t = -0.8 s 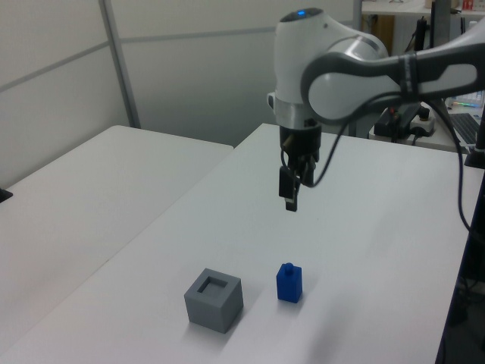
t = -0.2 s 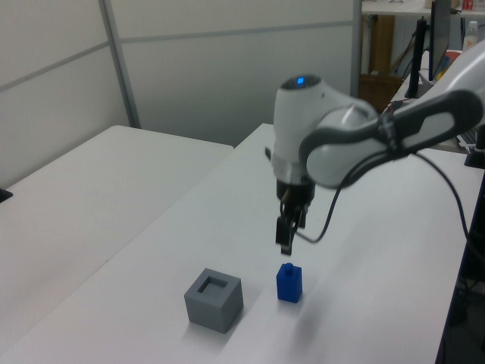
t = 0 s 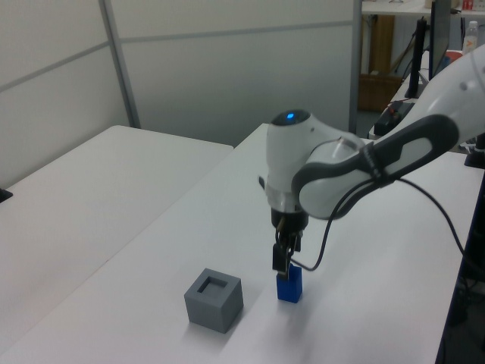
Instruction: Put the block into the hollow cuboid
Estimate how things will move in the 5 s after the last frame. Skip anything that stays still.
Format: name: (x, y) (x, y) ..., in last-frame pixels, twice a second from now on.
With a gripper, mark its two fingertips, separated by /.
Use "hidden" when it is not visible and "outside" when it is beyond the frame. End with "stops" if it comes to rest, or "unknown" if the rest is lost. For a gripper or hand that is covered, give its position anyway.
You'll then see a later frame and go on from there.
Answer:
blue block: (289, 283) (289, 283) (290, 280) (264, 238) (230, 262) (211, 267) (208, 275) (211, 277) stops
gripper: (296, 250)/(284, 276) (294, 268)/(283, 294) (293, 269)/(287, 283) (272, 221)/(263, 234) (231, 251)/(221, 264) (217, 252)/(207, 265) (212, 263)/(200, 277) (214, 264)/(202, 277) (219, 263)/(207, 276) (235, 229)/(212, 253) (286, 155)/(262, 175)

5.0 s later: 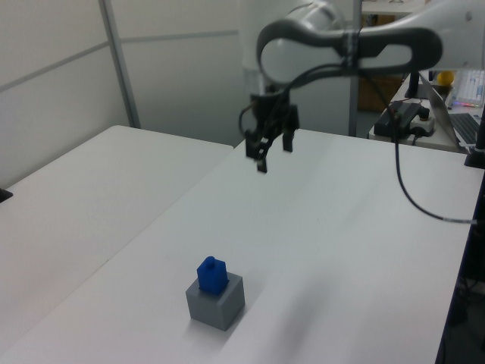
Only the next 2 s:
gripper: (288, 151)/(264, 170) (294, 136)/(269, 153) (292, 132)/(268, 149) stops

